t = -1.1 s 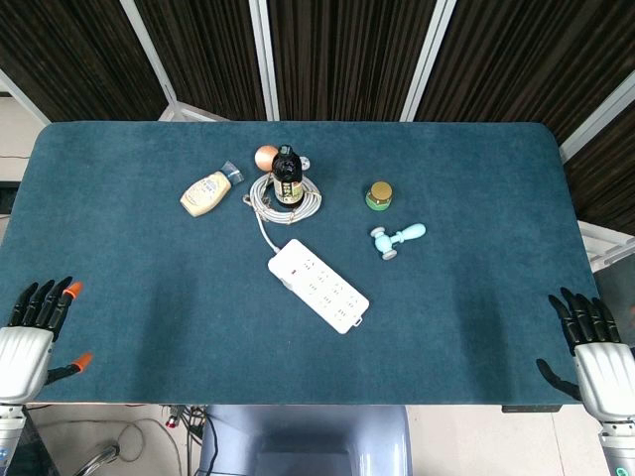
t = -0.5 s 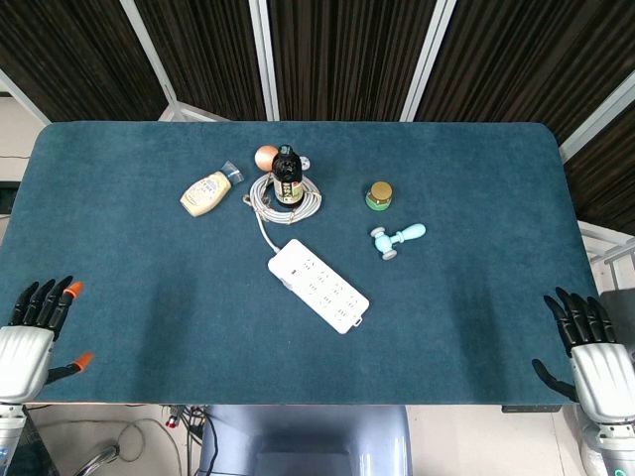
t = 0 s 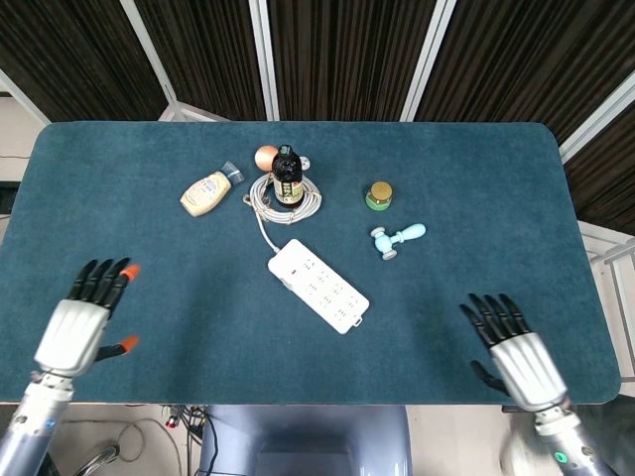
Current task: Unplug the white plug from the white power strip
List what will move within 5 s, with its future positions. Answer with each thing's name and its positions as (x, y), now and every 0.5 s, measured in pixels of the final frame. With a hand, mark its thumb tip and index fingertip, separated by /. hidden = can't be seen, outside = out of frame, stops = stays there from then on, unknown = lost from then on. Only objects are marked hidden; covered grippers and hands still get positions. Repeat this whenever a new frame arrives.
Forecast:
left robot hand: (137, 338)/(138, 267) (211, 322)/(229, 255) (265, 313)/(292, 250) (282, 308)/(314, 250) (288, 306)/(321, 253) (288, 301)/(321, 254) (291, 300)/(320, 259) (290, 295)/(315, 258) (293, 295)/(314, 262) (291, 294)/(311, 264) (289, 293)/(309, 265)
right robot hand: (472, 362)/(460, 305) (407, 360)/(383, 319) (363, 356)/(337, 320) (355, 348)/(330, 311) (355, 346)/(330, 309) (359, 344)/(335, 307) (362, 342)/(338, 306) (362, 342)/(338, 306) (363, 343)/(339, 306) stops

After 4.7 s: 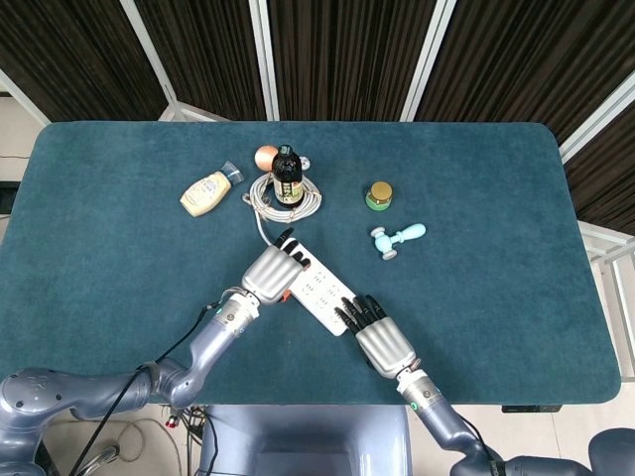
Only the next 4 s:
left robot hand: (289, 293)/(309, 265) (289, 293)/(309, 265) (291, 293)/(312, 264) (292, 296)/(314, 265) (292, 299)/(318, 266) (277, 287)/(298, 255) (238, 292)/(257, 250) (196, 301)/(212, 248) (172, 309)/(177, 250)
right robot hand: (359, 345)/(335, 308) (359, 347)/(335, 309) (358, 348)/(335, 310) (358, 349)/(335, 312) (356, 354)/(332, 316) (356, 344)/(334, 307) (394, 327)/(376, 285) (443, 314)/(431, 266) (489, 320)/(489, 268)

